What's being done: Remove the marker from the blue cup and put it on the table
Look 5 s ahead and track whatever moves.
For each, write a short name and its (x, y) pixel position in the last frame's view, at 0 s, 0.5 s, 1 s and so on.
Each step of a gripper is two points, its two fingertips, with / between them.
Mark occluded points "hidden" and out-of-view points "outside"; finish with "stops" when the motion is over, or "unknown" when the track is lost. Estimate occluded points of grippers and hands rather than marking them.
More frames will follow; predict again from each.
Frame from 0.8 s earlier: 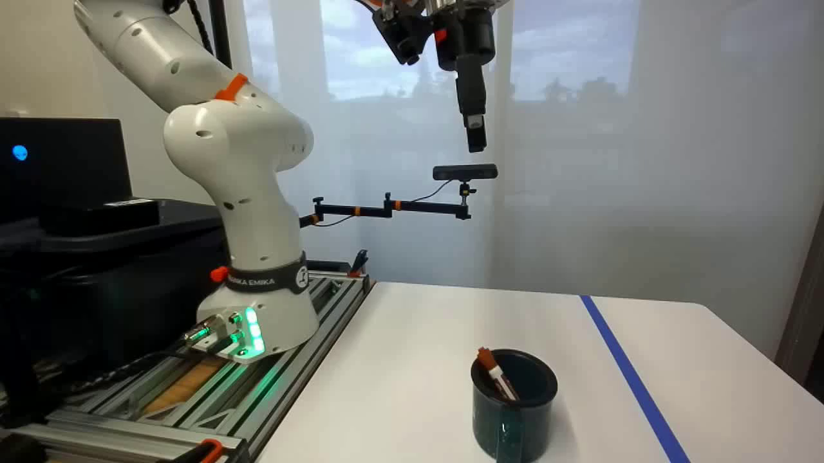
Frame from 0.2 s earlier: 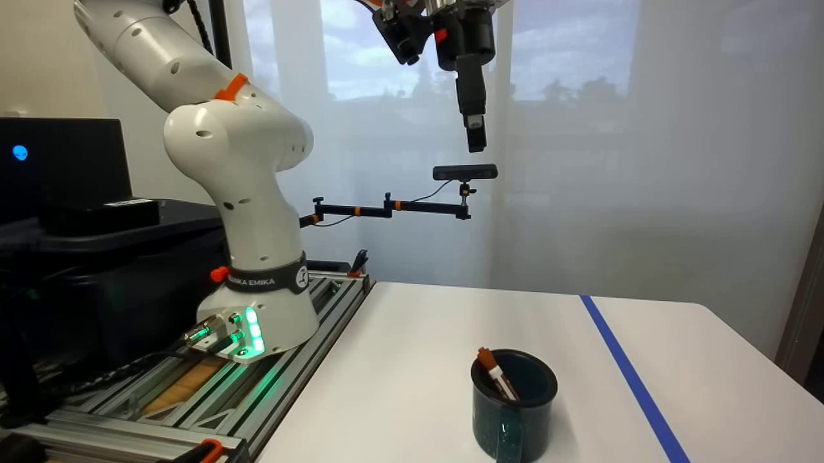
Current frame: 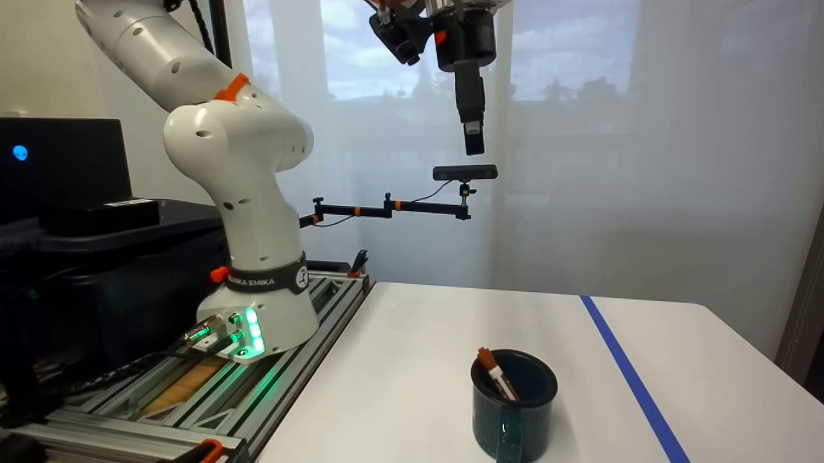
gripper: (476, 155)/(477, 155) (452, 209)/(474, 187) (453, 259)/(481, 226) (467, 284)/(494, 250) (464, 291)/(493, 256) (473, 318)/(506, 278) (481, 354)/(514, 310) (494, 371)/(521, 324) (500, 368)/(516, 341) (491, 379)/(506, 356) (486, 382)/(499, 362)

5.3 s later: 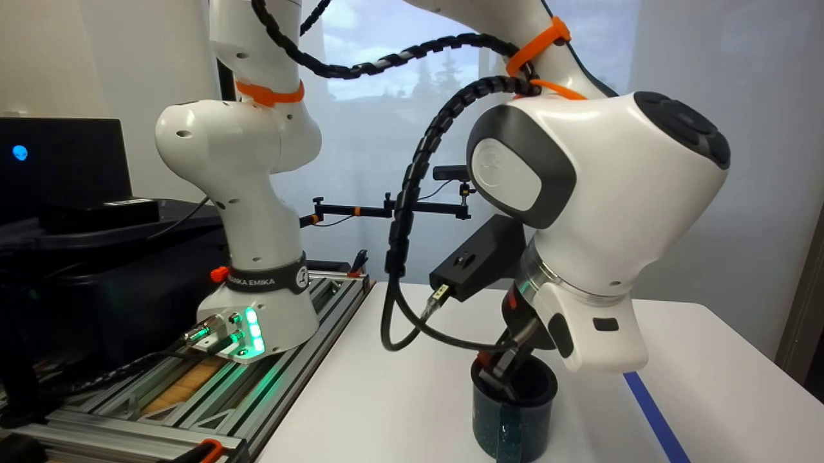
red-capped marker: (506, 387) (513, 381) (533, 327) (526, 290) (516, 312) (502, 336) (494, 350) (489, 354) (488, 351) (489, 354) (491, 358)
dark blue cup: (514, 405) (521, 406) (542, 403) stops
gripper: (485, 383)/(497, 364) (493, 377)/(499, 367) (512, 324)/(516, 315) (507, 287)/(509, 279) (502, 314)/(501, 306) (488, 340)/(486, 331) (483, 356)/(481, 347) (489, 359)/(482, 333) (512, 329)/(507, 295) (552, 295)/(549, 268) (557, 277)/(554, 252)

